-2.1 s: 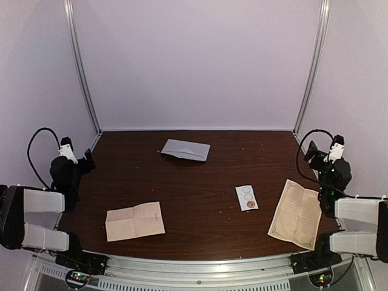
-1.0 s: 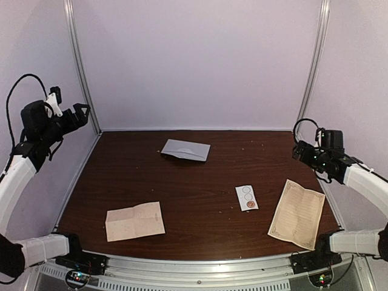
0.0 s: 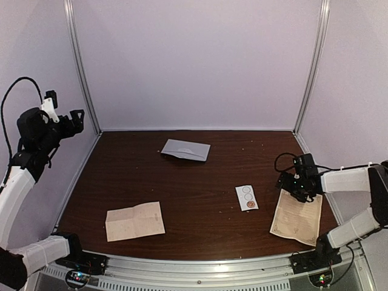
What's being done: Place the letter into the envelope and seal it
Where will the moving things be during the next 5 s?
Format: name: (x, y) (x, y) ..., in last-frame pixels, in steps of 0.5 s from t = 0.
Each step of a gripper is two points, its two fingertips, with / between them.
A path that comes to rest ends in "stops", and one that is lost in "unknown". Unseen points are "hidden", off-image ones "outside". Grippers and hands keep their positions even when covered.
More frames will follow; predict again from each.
cream letter with ornate border: (297, 213) (292, 197) (280, 180) (279, 180) (279, 180) (279, 180) (279, 180) (279, 180) (279, 180) (282, 176) (288, 170)
robot's right gripper: (277, 182)/(295, 193) (264, 170)/(281, 180) (249, 156)/(264, 164) (261, 128)/(279, 136) (287, 166)/(304, 179) (285, 187)/(298, 201) (285, 189)/(295, 205) (285, 190)/(290, 206) (287, 193)/(289, 204) (288, 196)/(289, 201) (289, 195)/(289, 195)

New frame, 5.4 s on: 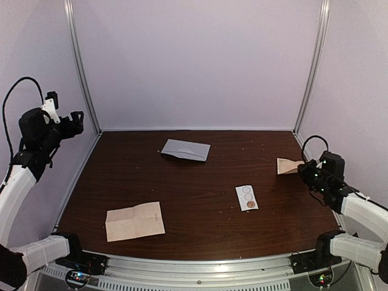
cream letter with ornate border: (293, 165) (266, 146) (219, 154) (193, 172) (189, 192) (191, 193) (195, 192) (192, 196) (191, 198) (196, 196) (197, 197)
robot's left gripper: (62, 118)/(83, 113) (102, 108)/(120, 109) (150, 121)/(164, 130) (165, 130)/(173, 145) (182, 148)/(182, 165) (186, 163)/(184, 170) (186, 163)/(185, 169) (188, 164)/(186, 174) (188, 169)/(188, 170) (189, 162)/(188, 175) (188, 159)/(189, 175)
robot's right gripper: (299, 165)/(299, 165) (274, 133)/(274, 133) (221, 141)/(221, 141) (207, 167)/(207, 167) (209, 188)/(209, 188) (211, 187)/(211, 187) (211, 185)/(211, 185) (211, 184)/(211, 184) (213, 182)/(213, 182) (217, 179)/(217, 179) (216, 190)/(216, 190)

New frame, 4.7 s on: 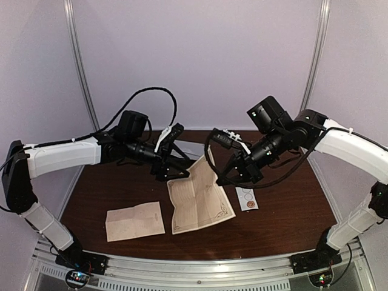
cream letter with ornate border: (199, 194) (195, 199) (192, 200) (192, 189) (187, 157) (183, 151) (182, 149) (185, 151) (191, 162) (191, 178) (193, 186)
robot's left gripper: (188, 160)/(188, 175) (190, 163)/(187, 179) (191, 174)/(189, 179) (190, 170)/(190, 170) (169, 137)/(169, 137) (162, 131)/(162, 131) (160, 131)/(160, 131) (159, 128)/(159, 132) (140, 111)/(143, 123) (166, 125)/(169, 138) (184, 156)/(184, 165)
robot's right gripper: (218, 183)/(218, 183) (215, 190)/(215, 190) (215, 188)/(215, 188) (222, 174)/(226, 165) (221, 165)/(231, 160) (204, 165)/(210, 163) (200, 163)/(201, 163) (203, 158)/(203, 158) (210, 156)/(210, 156) (206, 165)/(206, 165) (208, 174)/(208, 174)

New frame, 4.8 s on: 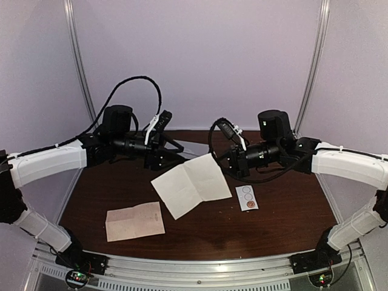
cream letter with ornate border: (192, 184) (195, 188) (196, 189) (195, 183) (192, 172) (191, 170) (194, 170) (199, 163) (198, 162) (193, 164) (190, 167)
robot's left gripper: (183, 149)/(183, 160) (189, 163)/(189, 171) (191, 173)/(191, 174) (191, 169)/(191, 169) (183, 154)/(183, 154) (183, 156)/(183, 156) (185, 154)/(183, 162) (185, 158)/(185, 159) (185, 158)/(185, 158) (185, 154)/(185, 154) (185, 154)/(185, 154)
robot's right gripper: (207, 168)/(207, 168) (208, 172)/(208, 172) (208, 172)/(208, 172) (214, 163)/(218, 158) (223, 151)/(228, 143) (205, 162)/(209, 154) (206, 156)/(206, 156) (212, 150)/(212, 150) (211, 150)/(213, 146) (205, 158)/(207, 153) (185, 170)/(188, 163)

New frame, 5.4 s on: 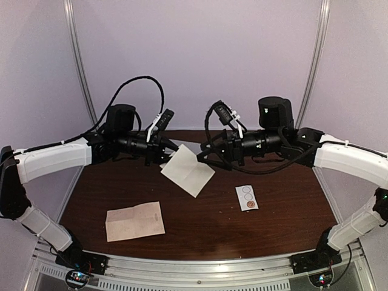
cream letter with ornate border: (187, 170) (187, 174) (186, 173) (188, 175) (189, 176) (189, 174) (186, 165) (181, 150) (167, 129) (135, 114) (132, 116)
robot's left gripper: (185, 155)/(185, 155) (184, 157)/(184, 157) (184, 160)/(184, 160) (165, 130)/(165, 141) (184, 152)/(184, 163) (187, 163)/(187, 163) (180, 149)/(180, 149) (183, 151)/(183, 155) (165, 135)/(165, 135) (130, 119)/(130, 119) (129, 119)/(129, 119)
robot's right gripper: (198, 158)/(201, 148) (196, 168)/(200, 161) (196, 167)/(196, 167) (205, 160)/(205, 160) (197, 171)/(197, 171) (197, 171)/(197, 171) (200, 168)/(202, 165) (203, 162)/(203, 162) (202, 162)/(210, 153) (190, 166)/(205, 154) (180, 169)/(193, 156)

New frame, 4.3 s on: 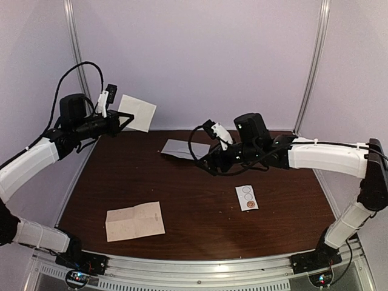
gray envelope: (186, 150) (186, 150) (186, 150) (185, 149) (188, 151) (207, 164) (206, 179) (196, 187) (191, 193) (193, 194) (195, 195)
robot's right gripper: (197, 163)/(210, 152) (182, 169)/(196, 157) (183, 167)/(196, 155) (188, 163)/(195, 156) (193, 157)/(193, 157) (205, 163)/(205, 163) (166, 185)/(182, 185) (198, 180)/(212, 182) (202, 191)/(214, 192) (204, 194)/(216, 196) (201, 210)/(213, 213)

